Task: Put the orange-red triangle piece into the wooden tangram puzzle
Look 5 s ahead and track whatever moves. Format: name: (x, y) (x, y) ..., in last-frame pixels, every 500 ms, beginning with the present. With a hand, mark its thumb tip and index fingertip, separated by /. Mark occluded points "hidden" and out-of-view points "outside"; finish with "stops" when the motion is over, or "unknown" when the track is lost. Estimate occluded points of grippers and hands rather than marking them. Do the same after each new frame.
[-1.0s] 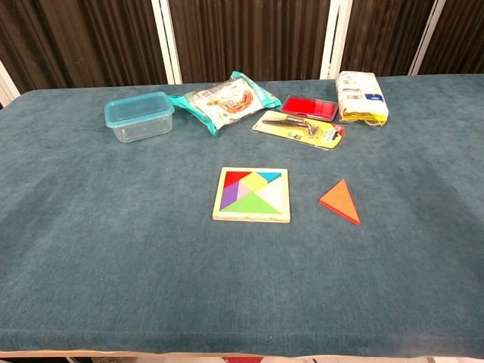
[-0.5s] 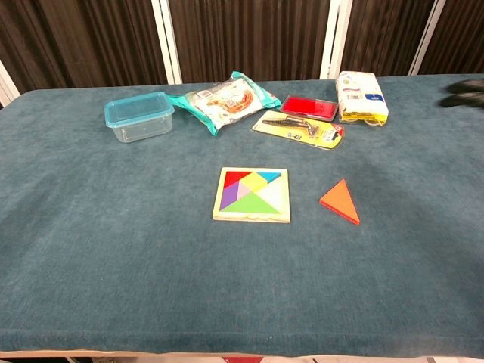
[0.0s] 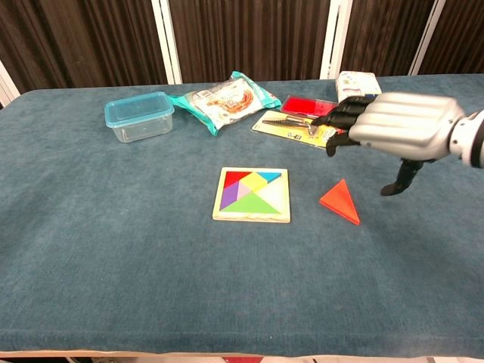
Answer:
orange-red triangle piece: (340, 201) (340, 201) (340, 202) (334, 187) (300, 163) (276, 163) (272, 175) (270, 184) (273, 188) stops
silver five-fingered robot hand: (382, 193)/(330, 154) (365, 205)/(325, 178) (356, 211)/(326, 190) (349, 195)/(322, 174) (314, 172)/(289, 150) (288, 171)/(267, 151) (283, 181)/(263, 162) (281, 190)/(260, 171) (285, 195)/(262, 175) (285, 196)/(263, 176) (285, 195)/(253, 170)

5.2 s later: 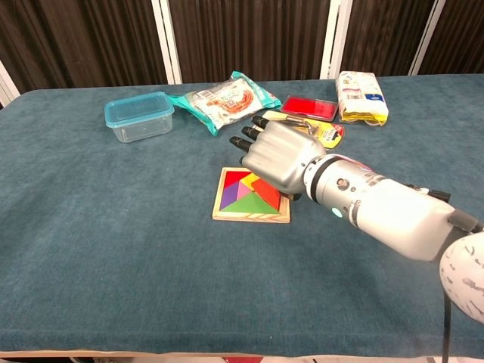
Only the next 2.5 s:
silver five-fingered robot hand: (285, 194)/(247, 166) (286, 186)/(256, 162) (291, 184)/(270, 168) (287, 188)/(267, 173) (294, 186)/(269, 160) (300, 179)/(268, 139)

